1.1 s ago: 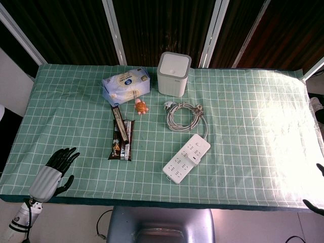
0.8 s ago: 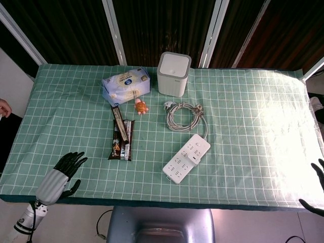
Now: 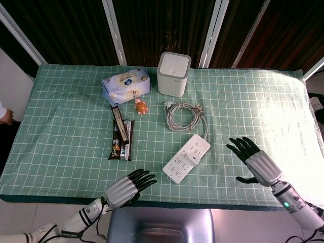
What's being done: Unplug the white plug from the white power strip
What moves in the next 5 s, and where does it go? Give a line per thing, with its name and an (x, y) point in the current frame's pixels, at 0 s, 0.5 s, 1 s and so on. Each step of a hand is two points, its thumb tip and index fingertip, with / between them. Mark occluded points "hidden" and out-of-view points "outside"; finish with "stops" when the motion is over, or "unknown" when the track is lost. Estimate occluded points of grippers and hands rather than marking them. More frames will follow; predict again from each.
left robot hand: (139, 194)/(156, 181) (153, 188)/(170, 177) (161, 186)/(178, 175) (165, 187)/(182, 176) (165, 188)/(182, 177) stops
right robot hand: (236, 178)/(226, 145) (216, 170)/(203, 140) (207, 168)/(192, 139) (201, 169)/(185, 142) (198, 170)/(181, 143) (198, 168)/(181, 145) (197, 165)/(185, 149) (197, 165)/(184, 151) (196, 166)/(185, 154) stops

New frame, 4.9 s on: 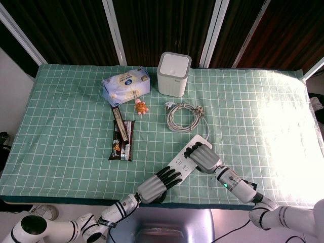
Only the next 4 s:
white plug: (195, 158) (195, 158) (194, 159) (193, 158) (208, 159) hidden (219, 170) stops
left robot hand: (166, 190)/(182, 180) (167, 190)/(183, 180) (167, 190)/(183, 180) (168, 191)/(184, 181) (165, 190)/(181, 179) (160, 184)/(177, 172) (149, 178)/(163, 161) (104, 169)/(114, 150) (67, 169)/(73, 147)
right robot hand: (196, 167)/(185, 155) (196, 167)/(185, 156) (195, 167)/(184, 154) (194, 166)/(184, 153) (214, 169)/(203, 156) (233, 175)/(218, 158) (245, 178)/(225, 151) (285, 184)/(278, 152) (319, 191)/(323, 159)

